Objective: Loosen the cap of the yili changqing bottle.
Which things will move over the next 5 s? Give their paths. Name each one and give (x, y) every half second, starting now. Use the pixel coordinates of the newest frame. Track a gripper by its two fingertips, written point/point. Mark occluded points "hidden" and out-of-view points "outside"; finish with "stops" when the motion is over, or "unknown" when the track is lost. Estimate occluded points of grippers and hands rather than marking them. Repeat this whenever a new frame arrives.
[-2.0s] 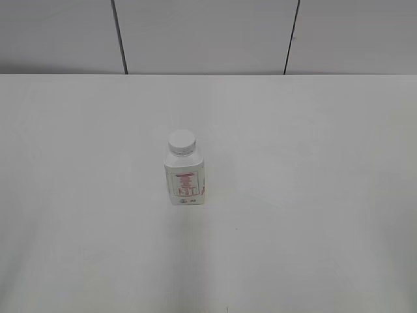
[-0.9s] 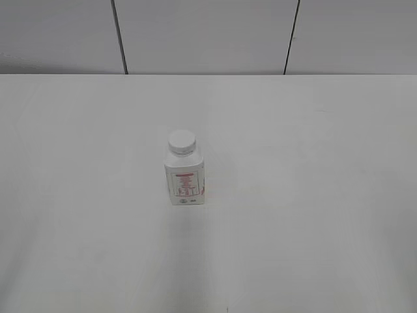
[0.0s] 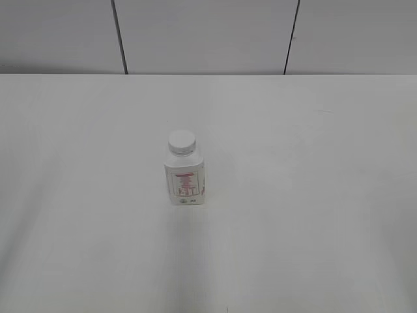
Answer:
white plastic bottle: (185, 175) (185, 175) (185, 175) (185, 175) (185, 174) (186, 174) (189, 171) (192, 170) (195, 174) (199, 185) (199, 187)
white bottle cap: (182, 142) (182, 142) (182, 142) (182, 142) (182, 141) (183, 140) (187, 139) (189, 137) (192, 141) (196, 152) (197, 155)
robot's left gripper: outside outside (5, 95)/(43, 103) (62, 126)/(84, 136) (122, 157)/(129, 175) (158, 163)/(166, 186) (183, 161)/(190, 185) (190, 161)/(199, 180) (195, 164)/(202, 181) (199, 177)/(203, 196) (200, 179)/(203, 199)
robot's right gripper: outside outside outside outside outside outside outside outside outside outside (354, 81)/(393, 69)

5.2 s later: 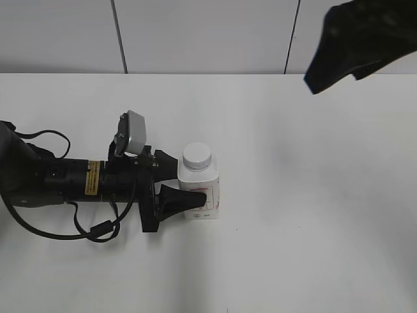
robot's right gripper: (309, 87)/(346, 74) (221, 128)/(253, 107) (187, 151)/(227, 139) (169, 147)/(211, 143) (177, 144)/(213, 140) (178, 153)/(213, 149) (181, 165)/(215, 161) (184, 165)/(212, 162) (190, 172)/(207, 156) (203, 173)/(196, 153) (201, 178)/(195, 150)

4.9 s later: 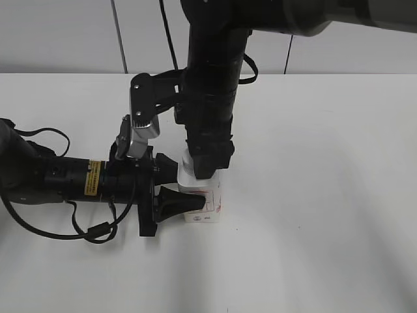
robot's right gripper: (203, 174)/(196, 152) (194, 172)/(195, 141) (184, 152)/(218, 136) (179, 148)/(220, 141) (182, 153)/(221, 146) (184, 161)/(220, 154) (188, 162)/(212, 154) (199, 168)/(201, 147) (202, 168)/(199, 147) (203, 172)/(200, 143) (176, 134)/(194, 109)

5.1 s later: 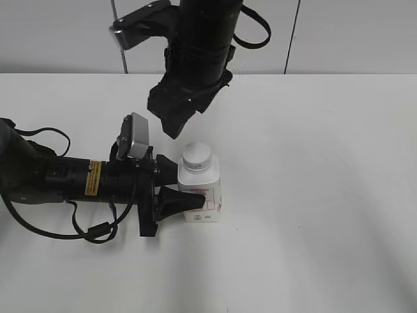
white plastic bottle: (200, 190) (200, 190) (200, 190) (200, 190) (200, 190) (200, 190) (200, 189) (199, 187) (199, 183) (197, 175) (194, 167)
white bottle cap: (197, 155) (197, 155) (197, 155) (197, 155) (198, 154) (198, 153) (199, 146) (203, 124) (231, 101) (263, 124) (295, 151)
robot's left gripper: (200, 187)/(202, 204) (200, 187)/(202, 204) (200, 187)/(202, 203) (200, 187)/(202, 203) (200, 187)/(202, 203) (200, 187)/(202, 203) (200, 186)/(202, 203) (200, 186)/(202, 203) (200, 182)/(203, 198) (200, 181)/(203, 197) (196, 167)/(202, 180)
robot's right gripper: (174, 131)/(198, 109) (176, 131)/(213, 122) (173, 143)/(212, 135) (180, 158)/(218, 149) (186, 158)/(210, 149) (201, 164)/(196, 144) (202, 153)/(196, 132) (196, 128)/(204, 108) (217, 108)/(235, 94) (301, 84)/(323, 78) (329, 156)/(351, 152)

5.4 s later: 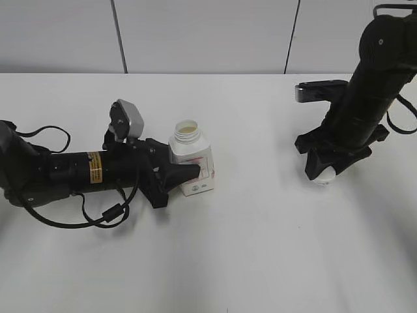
white bottle cap: (323, 174) (317, 185) (313, 187) stops
robot's left gripper: (193, 159)/(199, 171) (193, 162)/(199, 174) (193, 164)/(200, 179) (184, 165)/(193, 190) (158, 161)/(162, 186) (119, 100)/(129, 128) (70, 55)/(91, 76) outside/(13, 58) outside/(10, 96) outside outside
robot's right gripper: (312, 175)/(332, 171) (305, 184)/(324, 179) (296, 182)/(324, 174) (302, 179)/(329, 171) (302, 178)/(329, 172) (298, 163)/(324, 156) (307, 129)/(333, 120) (346, 104)/(374, 87) (377, 76)/(413, 63) outside outside

